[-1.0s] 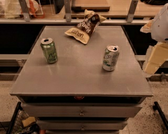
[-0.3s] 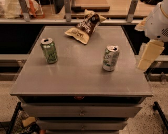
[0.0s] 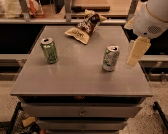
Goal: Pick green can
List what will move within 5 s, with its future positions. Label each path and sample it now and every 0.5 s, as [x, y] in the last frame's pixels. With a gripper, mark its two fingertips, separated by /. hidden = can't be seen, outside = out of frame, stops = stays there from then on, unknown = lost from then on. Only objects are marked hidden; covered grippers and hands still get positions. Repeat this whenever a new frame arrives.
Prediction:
robot gripper with yellow fingers: [128, 67]/[125, 27] [116, 63]/[112, 27] [110, 63]/[105, 28] [105, 62]/[104, 29] [97, 57]/[99, 27] [88, 56]/[93, 29] [80, 56]/[86, 30] [71, 56]/[77, 30] [63, 56]/[69, 31] [57, 58]/[62, 32] [51, 59]/[55, 32]

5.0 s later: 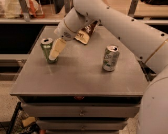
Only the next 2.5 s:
green soda can: [49, 51] [49, 51] [49, 51] [50, 49] [51, 45] [52, 42]
robot gripper with yellow fingers: [51, 59]/[55, 32] [48, 59]/[50, 34] [46, 57]/[47, 37] [45, 54]/[47, 38] [46, 49]/[48, 34] [47, 47]/[48, 31]

